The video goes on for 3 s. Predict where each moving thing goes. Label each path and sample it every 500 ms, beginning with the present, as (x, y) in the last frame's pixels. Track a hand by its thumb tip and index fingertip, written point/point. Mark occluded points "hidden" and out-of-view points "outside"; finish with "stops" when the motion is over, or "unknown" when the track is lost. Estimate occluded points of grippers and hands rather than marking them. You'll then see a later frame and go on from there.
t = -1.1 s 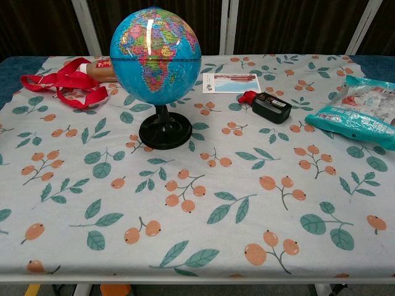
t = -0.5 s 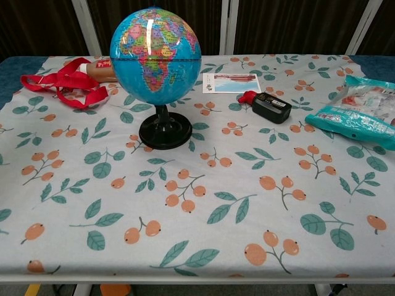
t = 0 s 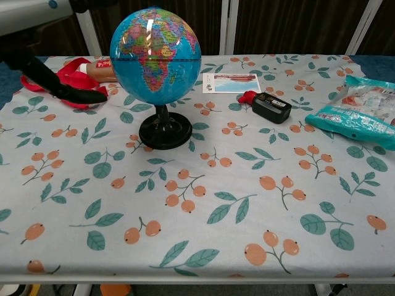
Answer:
robot hand: (106, 98)/(159, 1) (123, 120)/(183, 35) (102, 120)/(156, 37) (55, 114)/(100, 33) (48, 103)/(93, 18) (96, 103)/(149, 14) (106, 113)/(158, 30)

